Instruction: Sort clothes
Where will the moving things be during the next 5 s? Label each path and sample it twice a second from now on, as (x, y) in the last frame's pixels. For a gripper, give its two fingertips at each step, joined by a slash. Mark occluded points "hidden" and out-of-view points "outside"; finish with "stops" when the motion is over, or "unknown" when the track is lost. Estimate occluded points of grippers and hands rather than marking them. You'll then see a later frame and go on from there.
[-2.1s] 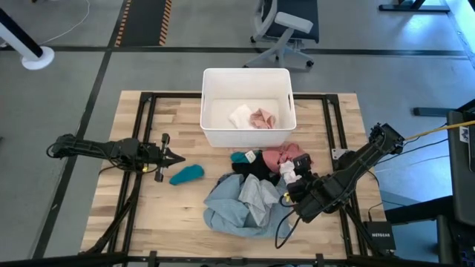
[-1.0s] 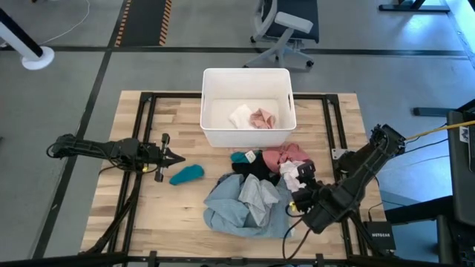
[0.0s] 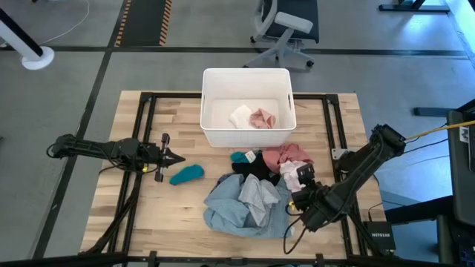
pale pink garment: (294, 175) (294, 175) (294, 176) (294, 176) (295, 175) (293, 171) (291, 164) (288, 158) (278, 130) (267, 107) (256, 98)
robot's right gripper: (303, 188)/(299, 178) (303, 193)/(299, 184) (295, 186)/(295, 176) (300, 193)/(298, 183) (298, 187)/(298, 178) (302, 180)/(302, 176) (301, 166)/(301, 166) (289, 152)/(289, 152) (285, 117)/(285, 116) (268, 78)/(268, 76) (254, 63)/(254, 62)

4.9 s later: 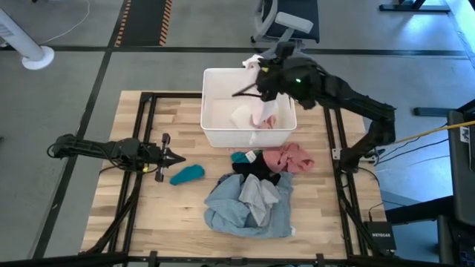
pale pink garment: (259, 94) (242, 113) (235, 116) (229, 119) stops
robot's right gripper: (258, 62)/(258, 60) (238, 78)/(238, 76) (252, 100)/(251, 87) (269, 131)/(266, 119) (286, 153)/(284, 142) (301, 164)/(302, 153) (295, 166)/(297, 155) (290, 165)/(290, 155) (292, 166)/(292, 155) (294, 161)/(293, 160) (297, 158)/(297, 157)

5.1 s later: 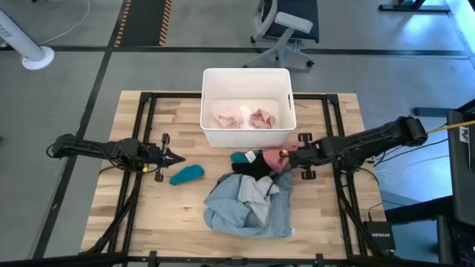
dark pink garment: (284, 156) (287, 158) (278, 136) (269, 115) (261, 110) (253, 108) (252, 120) stops
robot's right gripper: (299, 157)/(298, 156) (299, 155)/(298, 153) (289, 136)/(289, 134) (279, 109)/(280, 107) (266, 95)/(266, 93) (259, 95)/(260, 90) (264, 101)/(265, 89) (253, 128)/(251, 115) (251, 165)/(245, 154) (268, 180)/(264, 171) (272, 172)/(273, 162)

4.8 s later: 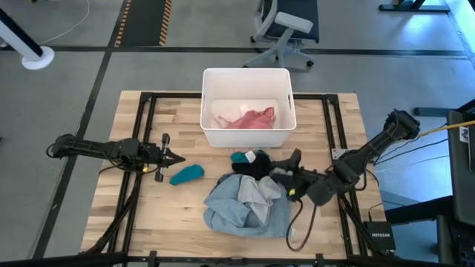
robot's left gripper: (186, 160)/(186, 160) (186, 160)/(186, 160) (179, 145)/(179, 145) (169, 120)/(169, 120) (144, 99)/(144, 99) (189, 130)/(189, 130) (188, 153)/(188, 153) (188, 163)/(188, 163) (187, 162)/(190, 168) (191, 166)/(194, 175) (191, 170)/(193, 178)

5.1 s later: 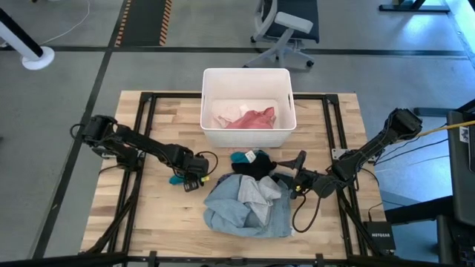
teal sock: (186, 174) (182, 171) (194, 155) (215, 124) (223, 120) (229, 117) stops
black garment: (255, 168) (255, 168) (255, 168) (255, 168) (255, 168) (255, 168) (255, 168) (254, 167) (246, 166) (238, 165) (232, 164)
light grey garment: (258, 198) (258, 198) (258, 198) (258, 198) (258, 198) (258, 198) (258, 198) (255, 197) (240, 192) (227, 189) (220, 188)
light blue denim garment: (249, 208) (249, 208) (249, 208) (249, 208) (249, 208) (249, 208) (249, 208) (248, 208) (243, 206) (234, 204) (224, 203)
robot's left gripper: (191, 170)/(193, 177) (190, 170)/(190, 170) (196, 152)/(197, 153) (215, 120)/(215, 121) (218, 99)/(219, 102) (217, 97)/(223, 106) (219, 126)/(221, 137) (224, 161)/(223, 171) (215, 188)/(214, 197) (182, 187)/(183, 197) (186, 170)/(189, 179)

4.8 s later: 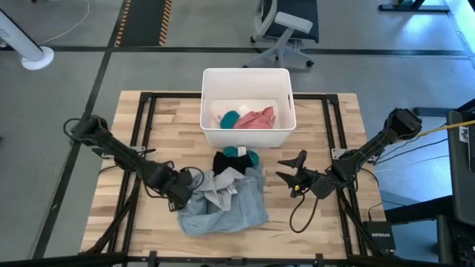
teal sock with white tag: (241, 154) (241, 154) (240, 155) (238, 155) (238, 155) (239, 155) (244, 152) (252, 148) (259, 116) (264, 96) (254, 114)
light grey garment: (220, 188) (220, 188) (212, 189) (198, 191) stops
light blue denim garment: (224, 203) (223, 203) (221, 204) (215, 206) stops
robot's left gripper: (179, 182)/(181, 192) (206, 161)/(210, 171) (204, 191)/(205, 199) (197, 194)/(199, 202) (199, 192)/(200, 200) stops
robot's right gripper: (276, 173)/(278, 162) (277, 171)/(279, 161) (276, 172)/(278, 162) (272, 175)/(273, 164) (256, 170)/(253, 161) (254, 163)/(252, 159) (257, 157)/(257, 156) (258, 144)/(258, 144) (264, 106)/(264, 105) (270, 93)/(270, 89) (271, 114)/(271, 102)

